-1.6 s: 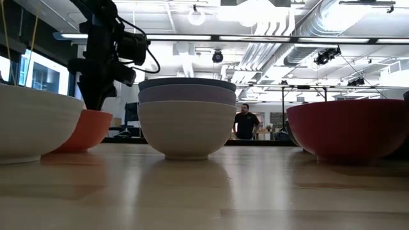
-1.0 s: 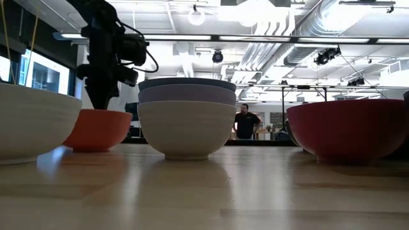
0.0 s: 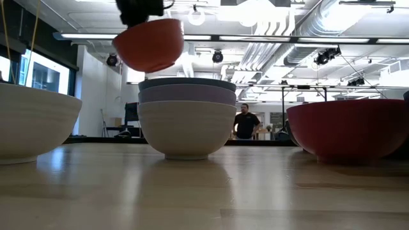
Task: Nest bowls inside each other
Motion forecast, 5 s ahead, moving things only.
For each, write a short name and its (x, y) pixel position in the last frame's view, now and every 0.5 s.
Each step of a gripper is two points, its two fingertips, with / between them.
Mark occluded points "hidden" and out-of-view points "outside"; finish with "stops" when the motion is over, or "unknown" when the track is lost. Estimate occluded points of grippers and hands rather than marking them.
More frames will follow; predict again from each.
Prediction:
orange bowl: (149, 45) (168, 58) (185, 71) (187, 83) stops
robot's left gripper: (148, 47)/(148, 47) (185, 47)/(185, 47) (189, 78)/(189, 78) (193, 82)/(193, 82) (194, 82)/(194, 82) (194, 93)/(194, 93) (200, 81)/(197, 72) (187, 26)/(183, 14) (169, 25)/(164, 14) (161, 44)/(156, 35) (168, 42)/(165, 34)
robot's right gripper: outside outside outside outside outside outside outside (302, 12)/(302, 16) (299, 52)/(303, 52) (324, 91)/(328, 90) (323, 114)/(327, 114)

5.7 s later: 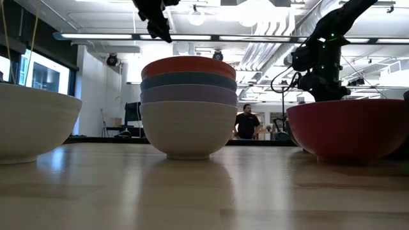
black bowl: (318, 134) (318, 134) (318, 134) (316, 134) (314, 134) (312, 132) (303, 118) (279, 80) (271, 54) (229, 41) (202, 38)
robot's left gripper: (169, 42)/(167, 34) (169, 42)/(166, 34) (169, 42)/(166, 34) (168, 43)/(165, 34) (169, 42)/(166, 34) (168, 43)/(165, 34) (155, 48)/(152, 40) (141, 25)/(138, 16) (125, 8)/outside outside outside
robot's right gripper: (320, 117)/(325, 118) (327, 122)/(331, 123) (323, 122)/(328, 123) (327, 128)/(332, 129) (326, 125)/(327, 126) (324, 125)/(324, 125) (314, 102)/(314, 102) (292, 72)/(292, 72) (289, 57)/(289, 57) (248, 52)/(248, 52) (226, 55)/(226, 55)

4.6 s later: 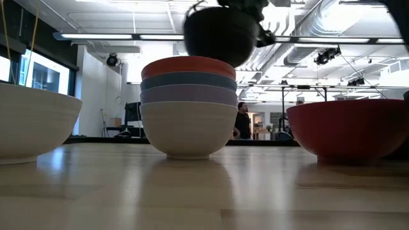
black bowl: (221, 38) (201, 39) (196, 44) (192, 52) (187, 59) (188, 63) (185, 62) (186, 69) (187, 76) stops
robot's left gripper: outside (103, 3)/outside (110, 5)/outside (108, 3)/outside outside stops
robot's right gripper: (240, 49)/(240, 49) (227, 57)/(227, 57) (209, 53)/(209, 53) (207, 70)/(207, 70) (210, 71)/(210, 71) (210, 72)/(210, 72) (208, 72)/(208, 72) (206, 69)/(209, 74) (203, 68)/(207, 74) (203, 68)/(207, 74) (206, 63)/(210, 69)

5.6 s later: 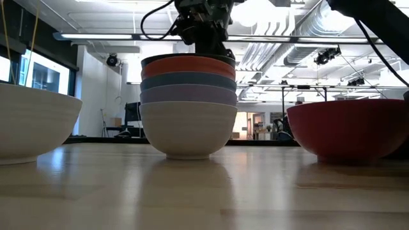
black bowl: (188, 79) (188, 77) (188, 75) (188, 71) stops
robot's left gripper: outside outside outside outside outside (88, 34)/(80, 22) (84, 35)/(75, 20) (76, 42)/(65, 28) (73, 62)/(58, 51) (51, 104)/(31, 97) (60, 112)/(42, 104)
robot's right gripper: (199, 68)/(202, 71) (196, 69)/(198, 72) (174, 57)/(177, 62) (167, 75)/(170, 80) (192, 49)/(194, 53) (230, 29)/(231, 33) (228, 1)/(226, 4) outside outside outside outside

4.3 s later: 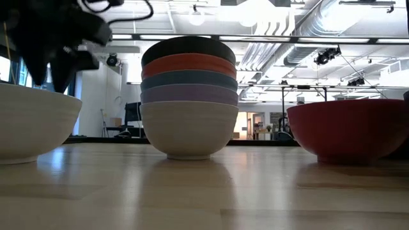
black bowl: (189, 68) (189, 68) (189, 68) (189, 68) (189, 68) (189, 68) (189, 68) (189, 68) (189, 68) (189, 68) (197, 70)
white bowl: (16, 123) (16, 123) (16, 123) (15, 120) (13, 117) (42, 69) (98, 30) (151, 17) (187, 29) (194, 47) (197, 57)
robot's left gripper: (58, 94)/(39, 85) (58, 110)/(39, 102) (65, 112)/(48, 104) (59, 120)/(49, 116) (50, 119)/(49, 119) (73, 85)/(73, 85) (120, 40)/(120, 40) (162, 41)/(162, 41) (194, 53)/(194, 53) (198, 73)/(198, 73) (201, 83)/(201, 83)

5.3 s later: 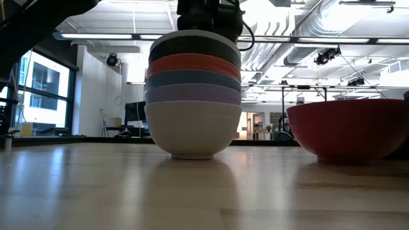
robot's left gripper: (197, 89)/(196, 89) (198, 90)/(198, 88) (188, 64)/(184, 53) outside outside outside outside stops
robot's right gripper: outside outside outside outside (282, 22)/(282, 26) (304, 79)/(302, 82) (317, 97)/(314, 99) (318, 104)/(315, 106) (317, 103)/(314, 105) (317, 119)/(314, 121) (313, 120)/(313, 120)

